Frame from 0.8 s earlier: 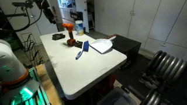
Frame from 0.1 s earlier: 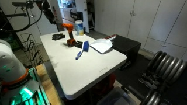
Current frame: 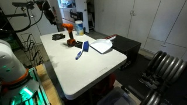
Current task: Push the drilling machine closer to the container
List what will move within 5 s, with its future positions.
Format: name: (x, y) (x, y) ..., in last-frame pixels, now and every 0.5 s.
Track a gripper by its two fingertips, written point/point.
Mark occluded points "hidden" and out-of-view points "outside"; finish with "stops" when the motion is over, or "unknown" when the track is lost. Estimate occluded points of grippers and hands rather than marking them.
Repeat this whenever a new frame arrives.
gripper: (56, 25)/(53, 25) (63, 35)/(59, 35) (66, 39)/(61, 38) (68, 39)/(62, 40) (70, 36)/(65, 39) (71, 36)/(65, 38) (72, 33)/(66, 34) (72, 35)/(66, 35) (73, 35)/(67, 35) (73, 36)/(68, 35) (72, 36)/(69, 36)

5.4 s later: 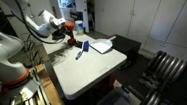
gripper: (73, 36)/(70, 36) (73, 36)/(70, 36) (73, 36)/(70, 35) (74, 35)/(71, 35) (74, 35)/(71, 35) (74, 35)/(70, 35) (72, 38)/(67, 37) (70, 40)/(65, 39) (67, 40)/(63, 38) (64, 35)/(60, 34) (59, 26)/(55, 27)

